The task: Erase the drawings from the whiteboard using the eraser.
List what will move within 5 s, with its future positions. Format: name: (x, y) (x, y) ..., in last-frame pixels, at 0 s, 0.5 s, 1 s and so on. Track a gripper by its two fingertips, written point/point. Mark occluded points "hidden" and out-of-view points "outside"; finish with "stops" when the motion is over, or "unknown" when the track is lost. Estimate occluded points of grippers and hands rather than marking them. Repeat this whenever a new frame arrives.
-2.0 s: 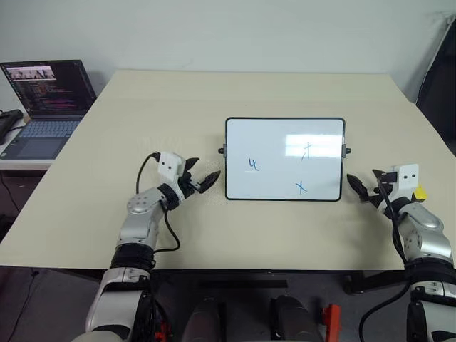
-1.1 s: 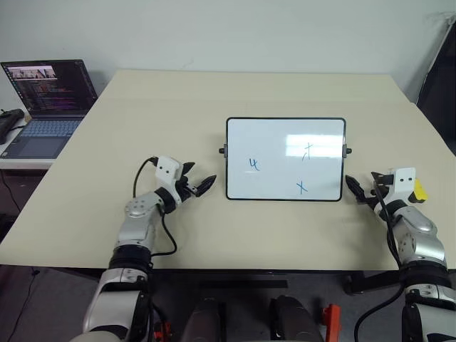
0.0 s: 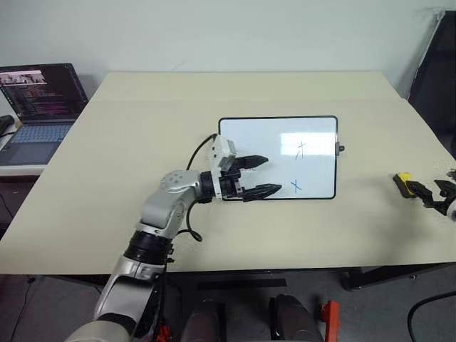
yellow and black eraser: (406, 185) (408, 185) (409, 185) (405, 185) (336, 154) (257, 152) (257, 153) (262, 154) (299, 146) (368, 188) (371, 182)
left gripper: (269, 160)/(282, 186) (279, 166)/(293, 194) (280, 165)/(294, 194) (279, 165)/(292, 193) (225, 161)/(240, 187) (202, 160)/(220, 184) (207, 160)/(225, 184) (212, 158)/(229, 183) (222, 156)/(236, 185) (212, 158)/(221, 188) (211, 159)/(221, 188)
right gripper: (406, 181)/(434, 180) (395, 178)/(423, 180) (393, 184)/(419, 184) (400, 186)/(413, 183) (333, 160)/(344, 150) (252, 158)/(262, 145) (252, 158)/(261, 146) (256, 159)/(266, 148) (292, 155)/(305, 140) (359, 195)/(372, 181) (362, 190)/(375, 176)

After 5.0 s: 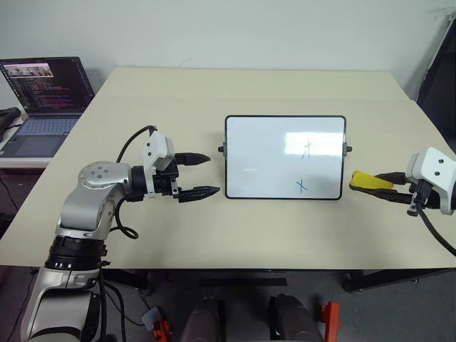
yellow and black eraser: (371, 182) (351, 157) (315, 166) (306, 182) (298, 199) (311, 189) (340, 176) (387, 152) (382, 153) (373, 148) (353, 141)
left gripper: (211, 159)/(221, 188) (213, 160)/(222, 190) (222, 170)/(232, 199) (223, 169)/(232, 198) (224, 168)/(233, 197) (225, 167)/(234, 196) (224, 160)/(233, 190) (209, 148)/(218, 178) (206, 140)/(216, 171) stops
right gripper: (362, 190)/(375, 176) (345, 165)/(357, 150) (310, 172)/(321, 161) (301, 188)/(310, 177) (293, 204)/(300, 192) (306, 194)/(314, 183) (335, 183)/(346, 170) (381, 162)/(393, 147) (376, 162)/(389, 148) (366, 158)/(379, 143) (347, 150)/(359, 136)

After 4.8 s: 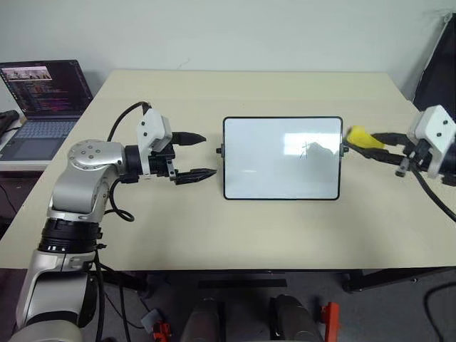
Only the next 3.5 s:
yellow and black eraser: (364, 140) (336, 142) (307, 145) (302, 160) (384, 168) (414, 180) (409, 183) (408, 185)
left gripper: (207, 140)/(217, 171) (209, 143)/(220, 174) (212, 147)/(222, 177) (213, 146)/(223, 176) (254, 158)/(263, 191) (265, 167)/(274, 199) (226, 143)/(242, 168) (175, 114)/(203, 129)
right gripper: (358, 150)/(370, 135) (331, 151)/(342, 138) (303, 151)/(314, 140) (297, 167)/(308, 157) (382, 175)/(393, 169) (412, 184)/(423, 180) (409, 163)/(433, 159) (398, 143)/(432, 141)

